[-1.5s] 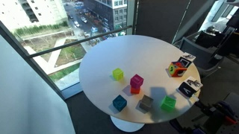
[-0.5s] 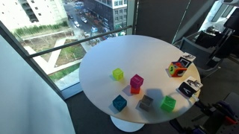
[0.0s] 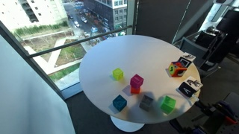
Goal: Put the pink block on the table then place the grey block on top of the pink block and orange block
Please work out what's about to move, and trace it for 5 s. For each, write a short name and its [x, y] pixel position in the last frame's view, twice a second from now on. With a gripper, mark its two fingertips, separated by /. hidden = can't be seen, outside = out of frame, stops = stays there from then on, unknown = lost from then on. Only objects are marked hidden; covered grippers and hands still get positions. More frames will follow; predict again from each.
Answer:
gripper: [205, 60]/[203, 70] [199, 62]/[197, 74] [196, 65]/[193, 78] [196, 66]/[193, 78] [194, 69]/[190, 82] [185, 71]/[180, 83] [175, 70]/[168, 81] [165, 68]/[157, 78] [159, 72]/[150, 81] [155, 74]/[145, 82] [155, 74]/[145, 83]

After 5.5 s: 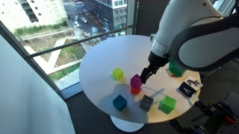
gripper: [154, 73]/[144, 82] [151, 73]/[141, 81] [152, 74]/[142, 82] [152, 74]/[142, 82] [152, 74]/[142, 82] [151, 74]/[141, 82] [149, 73]/[139, 82] [147, 73]/[137, 81] [146, 73]/[136, 82] [145, 74]/[135, 82] [144, 74]/[134, 83]

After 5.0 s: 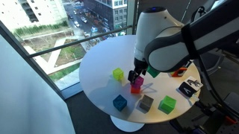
pink block: [137, 82] [137, 82] [136, 81] [135, 77] [133, 75] [134, 73] [135, 72] [136, 73] [137, 74] [135, 75] [134, 75]
gripper: [144, 74]/[134, 83] [142, 77]/[135, 83] [140, 77]/[135, 82] [139, 73]/[133, 78] [137, 71]/[131, 75] [137, 69]/[131, 73] [139, 68]/[133, 71] [140, 69]/[134, 72] [141, 71]/[135, 74] [138, 71]/[133, 75] [137, 71]/[133, 76]

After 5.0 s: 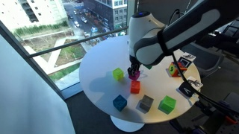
gripper: [137, 71]/[133, 76] [136, 72]/[133, 78] [136, 73]/[134, 79] [137, 74]/[136, 80] [138, 71]/[136, 81] [138, 70]/[136, 80] [138, 68]/[136, 78] [139, 69]/[136, 79] [143, 70]/[139, 80] [146, 72]/[141, 82] [147, 72]/[142, 83]

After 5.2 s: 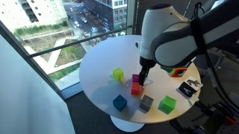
grey block: [146, 102] [146, 102] [146, 102] [146, 102] [146, 102] [146, 102] [146, 102] [146, 102] [147, 102] [147, 101] [147, 98]
gripper: [147, 73]/[142, 84] [150, 77]/[145, 88] [154, 80]/[149, 91] [155, 84]/[149, 96] [155, 88]/[149, 101] [154, 91]/[149, 105] [153, 92]/[148, 105] [152, 93]/[147, 107] [150, 98]/[148, 106] [150, 97]/[148, 105] [152, 94]/[149, 102]

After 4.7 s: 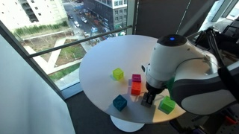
grey block: [148, 100] [146, 95] [145, 90] [142, 86] [140, 83] [138, 80] stops
gripper: [151, 95]/[148, 103] [151, 91]/[148, 99] [148, 84]/[145, 92] [146, 80]/[144, 87] [143, 78]/[141, 85] [140, 75]/[139, 82] [140, 74]/[139, 81] [140, 72]/[139, 82] [140, 71]/[139, 82] [140, 69]/[138, 80] [141, 64]/[137, 74]

